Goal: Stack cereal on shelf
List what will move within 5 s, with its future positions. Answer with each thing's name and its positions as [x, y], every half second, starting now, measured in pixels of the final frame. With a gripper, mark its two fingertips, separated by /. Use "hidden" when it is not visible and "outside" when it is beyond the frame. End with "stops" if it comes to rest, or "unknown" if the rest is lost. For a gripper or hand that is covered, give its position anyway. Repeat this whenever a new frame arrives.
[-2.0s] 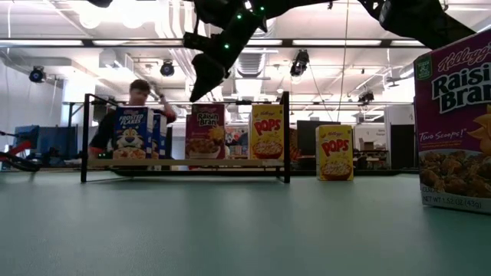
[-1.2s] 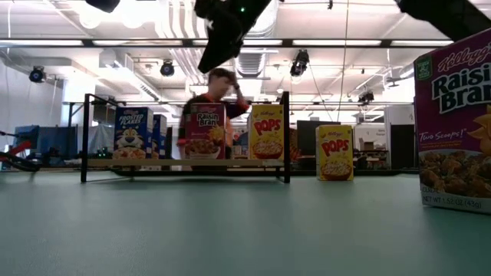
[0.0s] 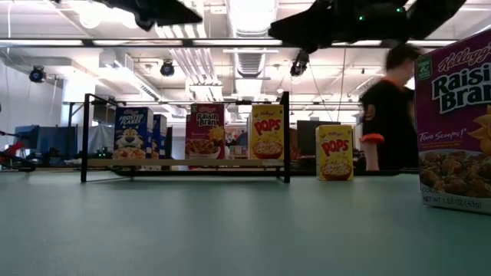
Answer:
purple Raisin Bran box: [206, 131] [206, 131] [206, 131] [206, 131] [199, 129] [193, 128] [193, 129] stops
robot's left gripper: [199, 19]/[199, 19] [209, 71]/[209, 70] [212, 96]/[211, 96] [210, 115]/[208, 114] [205, 115]/[204, 116] [195, 114]/[193, 115] [195, 113]/[193, 112] [196, 117]/[194, 117] [196, 117]/[193, 118] [196, 117]/[194, 117] [196, 108]/[194, 109]
robot's right gripper: [270, 27]/[267, 32] outside/[291, 4] [310, 2]/[306, 5] [307, 9]/[304, 12] stops

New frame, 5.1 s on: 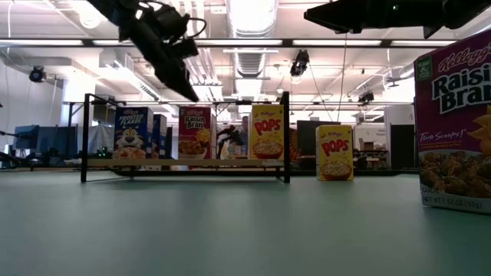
yellow Corn Pops box: [335, 153] [335, 153] [335, 153] [335, 153] [335, 153] [335, 152] [335, 151] [329, 126] [309, 72] [272, 33] [248, 65]
robot's left gripper: [197, 101]/[195, 102] [199, 71]/[202, 63] [195, 43]/[195, 31] [182, 36]/[182, 26] [184, 42]/[184, 32] stops
robot's right gripper: [306, 12]/[303, 15] [303, 22]/[303, 25] [304, 40]/[307, 46] [326, 85]/[330, 86] [331, 113]/[329, 114] [332, 129]/[329, 126] [333, 140]/[330, 139] [332, 128]/[330, 129] [313, 54]/[314, 56] [278, 2]/[278, 8] [251, 50]/[251, 54]

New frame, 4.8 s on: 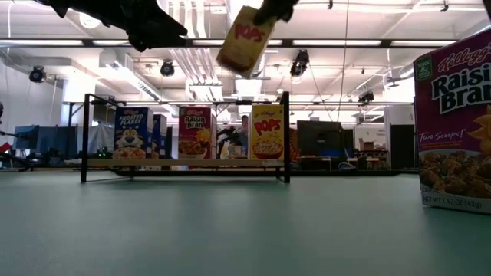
yellow Corn Pops box: [246, 42] [249, 98] [253, 109] [257, 121] [260, 130] [260, 130] [260, 130] [262, 129] [266, 129] stops
robot's left gripper: [185, 44]/[185, 35] [185, 44]/[185, 35] [185, 45]/[184, 36] [185, 45]/[184, 36] [185, 45]/[185, 36] [203, 59]/[204, 49] [229, 86]/[233, 80] [235, 108]/[236, 108] [248, 119]/[248, 119] [241, 124]/[241, 124] [241, 116]/[241, 116]
robot's right gripper: [255, 24]/[255, 29] [251, 80]/[251, 82] [258, 112]/[258, 113] [260, 113]/[260, 113] [264, 88]/[263, 90] [279, 62]/[276, 67] [295, 57]/[293, 60] [303, 50]/[299, 54] [303, 51]/[299, 55] [304, 57]/[301, 61] [305, 87]/[307, 87]

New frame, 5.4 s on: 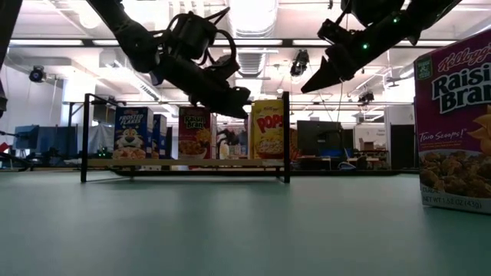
purple Raisin Bran box: [466, 123] [466, 123] [466, 123] [466, 123] [466, 123] [466, 123] [466, 123] [464, 121] [459, 118] [286, 44] [244, 63]
robot's left gripper: [245, 115]/[245, 115] [250, 113]/[250, 113] [243, 93]/[243, 93] [226, 34]/[226, 34] [199, 16]/[199, 16] [196, 22]/[196, 22] [194, 27]/[194, 27] [193, 28]/[193, 28] [189, 15]/[189, 15] outside outside
robot's right gripper: [300, 92]/[303, 92] [300, 92]/[302, 91] [302, 88]/[303, 92] [307, 14]/[305, 39] outside/[347, 20] outside/[463, 32] [461, 42]/[489, 61] [461, 59]/[478, 71] [455, 61]/[463, 69] [298, 4]/[306, 17] [220, 10]/[224, 18]

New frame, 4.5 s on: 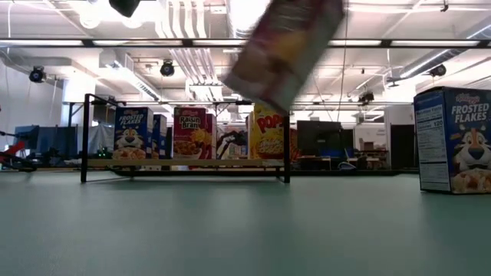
purple Raisin Bran box: [286, 44] [244, 63] [202, 81] [192, 97] [191, 113] [190, 130] stops
robot's left gripper: outside outside outside outside outside outside [153, 1]/[153, 1] [171, 52]/[171, 52] [176, 103]/[176, 103] [167, 94]/[167, 94] [170, 110]/[170, 110]
robot's right gripper: [298, 4]/[306, 17] [220, 10]/[224, 18] [210, 61]/[212, 64] [211, 77]/[213, 79] [212, 102]/[213, 102] [202, 96]/[205, 95] [212, 90]/[214, 91] [209, 92]/[210, 92] [207, 90]/[207, 90] [208, 93]/[208, 93] [211, 99]/[211, 99]

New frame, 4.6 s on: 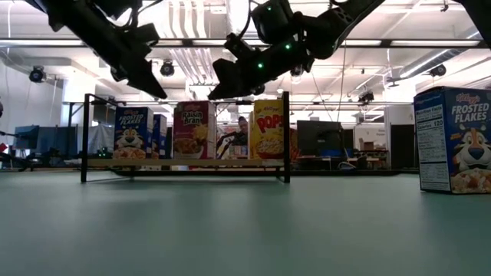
purple Raisin Bran box: [194, 130] [194, 130] [193, 129] [192, 129] [187, 129] [183, 129] stops
robot's left gripper: [164, 97]/[164, 97] [174, 112]/[174, 112] [175, 114]/[175, 114] [159, 111]/[159, 111] [161, 94]/[161, 94] [160, 86]/[160, 86] [160, 84]/[160, 84] [152, 91]/[152, 91] [151, 91]/[151, 91] [151, 91]/[151, 91] [149, 108]/[149, 108]
robot's right gripper: [209, 96]/[209, 96] [213, 101]/[213, 101] [215, 106]/[215, 106] [215, 103]/[215, 103] [212, 110]/[212, 110] [203, 111]/[203, 111] [204, 96]/[204, 96] [199, 83]/[199, 83] [196, 106]/[196, 106] [199, 103]/[199, 103] [207, 78]/[207, 78]

